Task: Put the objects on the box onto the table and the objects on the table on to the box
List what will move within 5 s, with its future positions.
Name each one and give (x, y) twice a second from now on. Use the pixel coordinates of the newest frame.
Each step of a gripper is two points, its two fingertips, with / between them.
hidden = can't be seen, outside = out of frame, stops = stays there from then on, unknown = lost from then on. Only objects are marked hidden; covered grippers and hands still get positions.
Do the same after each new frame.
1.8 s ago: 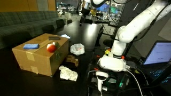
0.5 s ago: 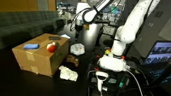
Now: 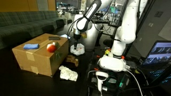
brown plush toy: (72, 60) (72, 60) (72, 60) (72, 60) (72, 60) (72, 60) (72, 60) (72, 60) (73, 56) (74, 49) (76, 40)
gripper: (76, 46)/(75, 49) (75, 52)/(74, 55) (75, 55)/(75, 58) (74, 57)/(74, 60) (74, 59)/(74, 62) (74, 59)/(74, 63) (74, 61)/(74, 63) (74, 62)/(74, 62) (73, 57)/(73, 57) (76, 50)/(76, 51) (78, 42)/(78, 42)

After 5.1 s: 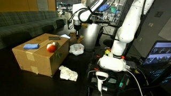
brown plush toy: (77, 38) (71, 26) (61, 22) (52, 24) (45, 28) (46, 33) (46, 34) (47, 35) stops
gripper: (78, 38)/(77, 39) (72, 27)/(72, 27) (62, 23)/(62, 23) (52, 24)/(52, 24) (46, 28)/(46, 29) (47, 34)/(47, 34) (49, 34)/(48, 34) (48, 32)/(46, 35) (51, 31)/(49, 35) (57, 35)/(56, 39) (60, 37)/(59, 41)

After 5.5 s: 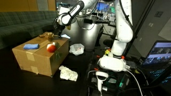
dark gray eraser block: (56, 38) (56, 38) (56, 38) (56, 38) (56, 38) (56, 38) (56, 38) (56, 38) (58, 38) (62, 38) (66, 40)
gripper: (60, 34)/(59, 38) (59, 33)/(59, 36) (59, 33)/(60, 37) (60, 36)/(61, 39) (60, 36)/(61, 39) (58, 37)/(59, 40) (58, 38)/(59, 40) (58, 38)/(59, 39) (59, 38)/(60, 40) (64, 38)/(64, 39) (68, 39)/(69, 41)

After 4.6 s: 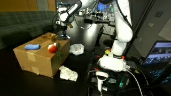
dark gray eraser block: (63, 38) (67, 40) (71, 43) (74, 47) (73, 50) (74, 57) (75, 62) stops
gripper: (64, 38)/(65, 39) (69, 40)/(70, 42) (73, 42)/(74, 44) (75, 46)/(76, 48) (75, 49)/(75, 52) (76, 51)/(76, 53) (76, 50)/(76, 54) (77, 49)/(77, 52) (81, 47)/(80, 50) (83, 45)/(81, 48) (81, 44)/(78, 47)

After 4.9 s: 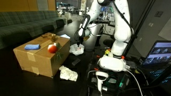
gripper: (81, 44)/(79, 47) (78, 44)/(76, 46) (77, 46)/(74, 48) (76, 48)/(73, 50) (76, 49)/(74, 51) (78, 48)/(76, 50) (79, 47)/(78, 49) (80, 50)/(78, 52) (80, 53)/(79, 55) (79, 55)/(77, 57) (78, 56)/(77, 57)

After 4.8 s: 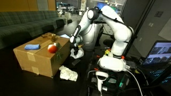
white plastic bag: (77, 53) (77, 52) (78, 48) (78, 40) (77, 32) (68, 26) (57, 23) (45, 24) (38, 27) (37, 32) (37, 34)
gripper: (78, 56)/(77, 57) (78, 55)/(77, 56) (79, 51)/(78, 51) (80, 44)/(80, 44) (77, 34)/(77, 34) (68, 28)/(68, 28) (57, 24)/(56, 24) (45, 24)/(45, 25) (39, 29)/(39, 30) (37, 35)/(37, 35) (38, 38)/(37, 38)

